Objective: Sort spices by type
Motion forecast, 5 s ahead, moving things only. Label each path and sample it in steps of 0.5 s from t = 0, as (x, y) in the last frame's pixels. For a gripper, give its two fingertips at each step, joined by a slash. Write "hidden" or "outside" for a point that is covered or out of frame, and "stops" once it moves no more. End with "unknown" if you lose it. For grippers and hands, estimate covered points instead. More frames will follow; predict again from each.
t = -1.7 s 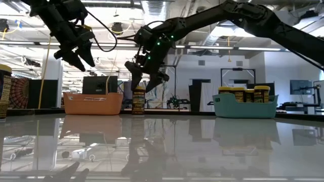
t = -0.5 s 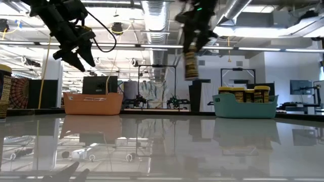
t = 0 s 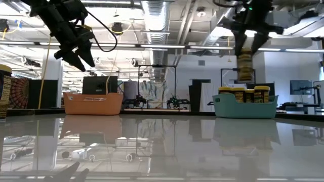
yellow-lidded seasoning jar: (245, 66) (247, 81) (250, 94) (251, 99) (249, 100) (247, 102) stops
robot's left gripper: (87, 65)/(95, 62) (87, 66)/(96, 61) (87, 66)/(96, 61) (87, 66)/(96, 61) (87, 66)/(96, 61) (87, 65)/(95, 62) (80, 58)/(89, 52) (67, 58)/(78, 54) (26, 55)/(37, 53) (4, 57)/outside outside
robot's right gripper: (237, 55)/(250, 56) (242, 74)/(255, 73) (241, 82)/(254, 82) (241, 87)/(256, 87) (241, 87)/(256, 87) (234, 84)/(256, 85) (219, 61)/(239, 67) (223, 57)/(243, 64) (223, 51)/(242, 60) (222, 48)/(240, 58) (221, 47)/(240, 58)

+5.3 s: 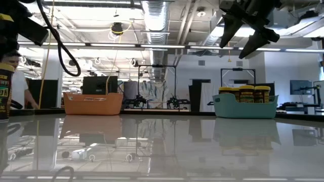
yellow-lidded seasoning jar: (3, 93) (10, 93) (15, 93) (17, 94) (17, 94) (30, 92) (50, 88) (84, 85) (157, 86) (169, 99) (169, 99)
robot's left gripper: outside outside outside (0, 70)/outside (4, 67)/(2, 60) (23, 69)/(26, 64) (20, 74)/(24, 70) (81, 69)/(88, 63) (155, 75)/(161, 71) (164, 83)/(171, 80) (163, 83)/(172, 79)

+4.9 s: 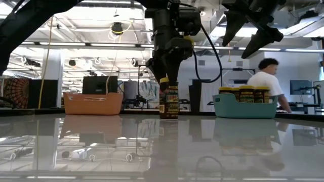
yellow-lidded seasoning jar: (169, 99) (169, 99) (169, 99) (169, 99) (169, 99) (187, 87) (208, 72) (228, 65) (236, 86) (235, 91) (233, 94)
robot's left gripper: (164, 83)/(174, 79) (153, 63)/(158, 60) (115, 65)/(120, 60) (94, 52)/(99, 44) (89, 52)/(93, 46) (89, 52)/(92, 47) stops
robot's right gripper: (223, 47)/(243, 59) (213, 46)/(233, 59) (166, 41)/(183, 55) (156, 67)/(178, 73) (160, 85)/(183, 87) (165, 85)/(180, 87) (182, 56)/(195, 59) (227, 54)/(240, 55) (229, 77)/(242, 77) (227, 83)/(241, 85) (224, 83)/(239, 85)

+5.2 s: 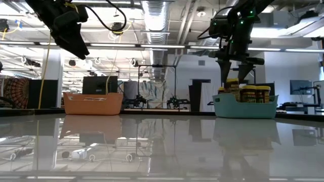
robot's left gripper: (87, 53)/(91, 49) (99, 47)/(102, 40) (97, 48)/(92, 38) (88, 32)/(76, 18) (89, 47)/(79, 37) stops
robot's right gripper: (223, 82)/(238, 84) (223, 76)/(238, 79) (219, 45)/(231, 53) (218, 37)/(226, 46) (233, 46)/(231, 57) (250, 48)/(242, 60) (249, 52)/(243, 62) (252, 69)/(247, 76) stops

